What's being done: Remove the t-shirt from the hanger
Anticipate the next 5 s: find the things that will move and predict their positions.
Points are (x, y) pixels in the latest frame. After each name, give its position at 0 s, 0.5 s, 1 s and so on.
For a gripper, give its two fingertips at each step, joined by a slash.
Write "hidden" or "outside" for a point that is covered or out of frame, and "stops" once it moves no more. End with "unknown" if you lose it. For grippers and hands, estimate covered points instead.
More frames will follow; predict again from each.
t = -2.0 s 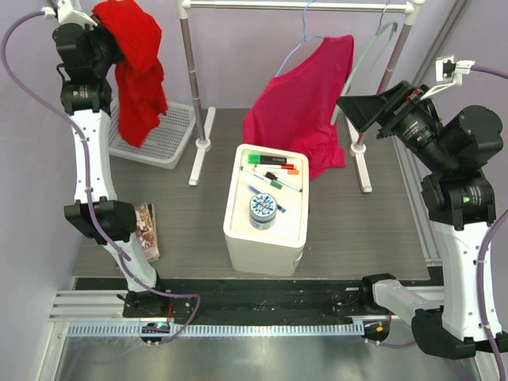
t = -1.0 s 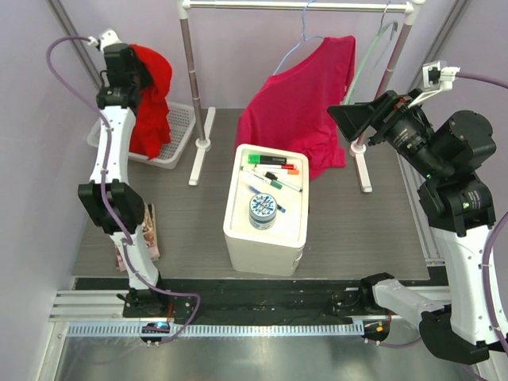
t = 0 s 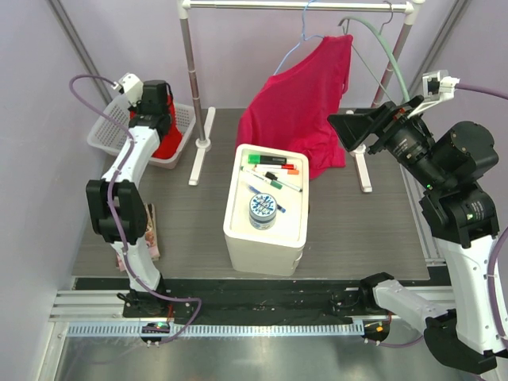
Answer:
red t-shirt: (159, 132) (159, 133) (156, 135) (154, 134) (150, 132) stops
pink t-shirt: (297, 113) (298, 113) (298, 113) (298, 113) (298, 113) (298, 113) (298, 113) (298, 113) (295, 112) (291, 107) (260, 102)
blue wire hanger: (308, 54) (308, 54) (308, 54) (308, 54) (308, 54) (308, 54) (308, 54) (308, 54) (306, 52) (301, 43) (258, 38)
robot's left gripper: (150, 113)/(150, 113) (151, 121)/(151, 121) (140, 141)/(148, 118) (143, 156)/(151, 130) (166, 166)/(176, 144) (224, 100)/(242, 96) (253, 80)/(271, 83) (266, 87)/(280, 90) (271, 88)/(273, 89) (267, 78)/(267, 78) (228, 75)/(228, 75)
robot's right gripper: (330, 115)/(356, 110) (329, 119)/(356, 113) (330, 120)/(357, 113) (327, 119)/(355, 113) (317, 105)/(344, 104) (308, 96)/(334, 99) (308, 80)/(334, 84) (304, 80)/(330, 85) (301, 76)/(326, 81) (297, 77)/(323, 82) (290, 72)/(315, 75)

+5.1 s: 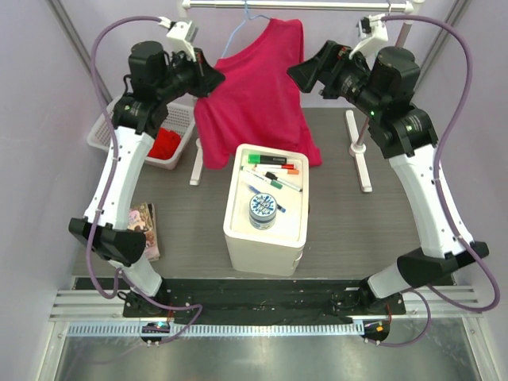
pink t-shirt: (257, 102) (235, 131) (242, 139) (246, 143) (247, 144) (252, 141) (260, 141) (255, 142) (238, 147) (237, 146) (234, 158)
blue wire hanger: (253, 37) (249, 67) (254, 85) (259, 91) (263, 93) (273, 91) (284, 94) (284, 94) (282, 97) (280, 96) (265, 94)
robot's left gripper: (225, 76)/(225, 76) (218, 108)/(218, 108) (218, 119)/(218, 119) (221, 125)/(221, 125) (225, 125)/(225, 125) (207, 125)/(221, 128) (199, 143)/(210, 145) (195, 141)/(195, 141) (162, 130)/(162, 130) (152, 137)/(152, 137) (178, 138)/(178, 138)
robot's right gripper: (288, 71)/(313, 73) (234, 82)/(259, 77) (242, 69)/(262, 63) (240, 70)/(257, 65) (247, 69)/(253, 68) (264, 64)/(270, 63) (278, 66)/(284, 65) (281, 67)/(287, 67) (282, 72)/(287, 72) (305, 71)/(309, 72) (293, 59)/(296, 61)

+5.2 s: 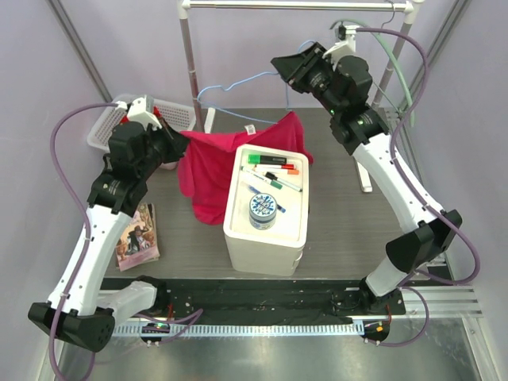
pink t-shirt: (232, 167) (200, 177) (191, 191) (198, 198) stops
blue wire hanger: (256, 93) (246, 101) (256, 106) (263, 116) (257, 120) (257, 120) (257, 108) (261, 73) (267, 56) (269, 63) (274, 58)
robot's left gripper: (188, 137)/(188, 137) (151, 133)/(151, 133) (172, 135)/(186, 130) (170, 119)/(192, 119) (224, 121)/(233, 121) (242, 130)/(245, 130) (244, 119)/(244, 119) (251, 75)/(251, 75) (257, 55)/(257, 55) (248, 78)/(256, 69) (175, 113)/(202, 105)
robot's right gripper: (274, 62)/(277, 64) (256, 65)/(260, 67) (266, 63)/(270, 64) (263, 77)/(268, 76) (255, 84)/(259, 81) (255, 86)/(260, 84) (255, 84)/(279, 76) (334, 67)/(369, 72) (328, 79)/(362, 82) (326, 81)/(361, 84) (318, 85)/(351, 87)

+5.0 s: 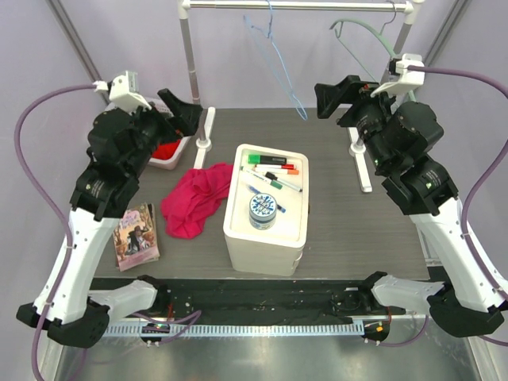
pink t-shirt: (198, 198) (198, 198) (198, 199) (199, 198) (192, 189) (170, 152) (150, 99) (152, 89) (150, 74) (152, 100) (158, 129)
blue wire hanger: (275, 58) (268, 62) stops
robot's left gripper: (175, 113)/(202, 105) (172, 189)/(196, 172) (189, 207)/(203, 185) (193, 207)/(198, 193) (178, 180)/(178, 180) (155, 131)/(155, 131) (126, 45)/(126, 45) (145, 48)/(145, 48) (130, 12)/(130, 12) (142, 90)/(142, 89) (141, 113)/(141, 113)
robot's right gripper: (318, 85)/(351, 87) (309, 90)/(340, 91) (309, 93)/(340, 94) (316, 92)/(347, 94) (317, 94)/(348, 96) (318, 96)/(349, 97) (321, 95)/(353, 96) (327, 96)/(360, 97) (329, 95)/(362, 95) (328, 96)/(361, 96) (325, 97)/(358, 97)

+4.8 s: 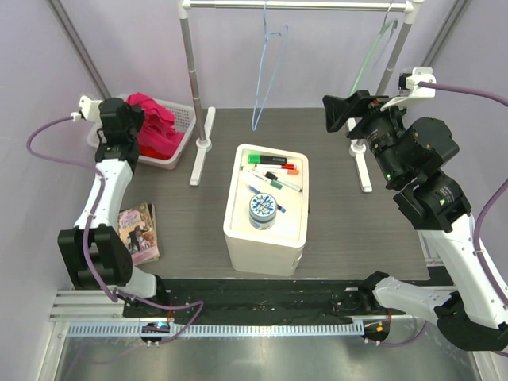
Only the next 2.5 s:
pink t-shirt: (155, 126) (163, 133) stops
robot's left gripper: (136, 108)/(136, 107) (157, 122)/(157, 122) (158, 120)/(158, 120) (156, 130)/(159, 113) (151, 138)/(154, 114) (188, 156)/(201, 139)
robot's right gripper: (326, 97)/(359, 96) (325, 100)/(358, 99) (328, 101)/(361, 100) (325, 102)/(357, 101) (323, 104)/(354, 105) (341, 146)/(372, 153)

